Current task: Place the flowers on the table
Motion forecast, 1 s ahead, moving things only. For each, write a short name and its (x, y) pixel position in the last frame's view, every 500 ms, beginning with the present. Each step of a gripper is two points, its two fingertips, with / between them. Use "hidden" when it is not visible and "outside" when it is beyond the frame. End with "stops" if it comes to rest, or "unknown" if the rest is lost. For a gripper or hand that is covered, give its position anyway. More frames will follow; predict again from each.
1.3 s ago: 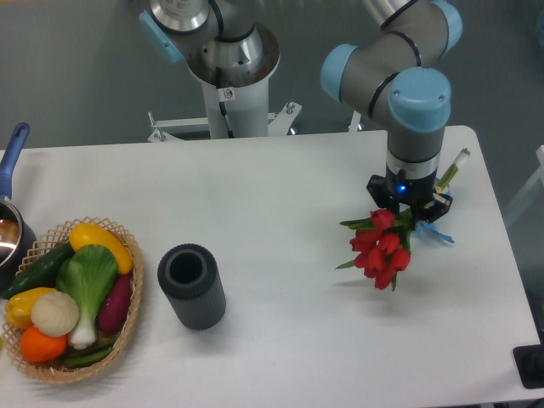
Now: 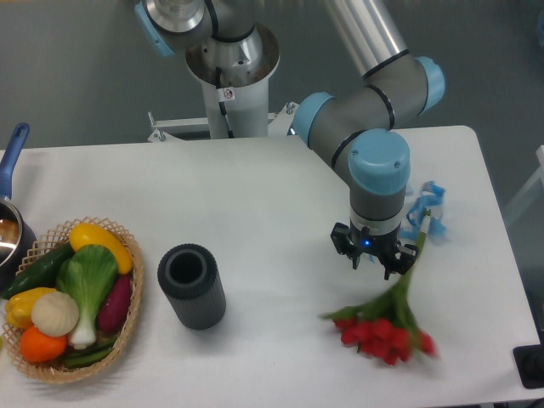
red tulip bouquet: (394, 309) (407, 311) (404, 311)
black robot gripper: (354, 268)/(388, 279) (349, 262)/(399, 278) (355, 258)/(409, 274)

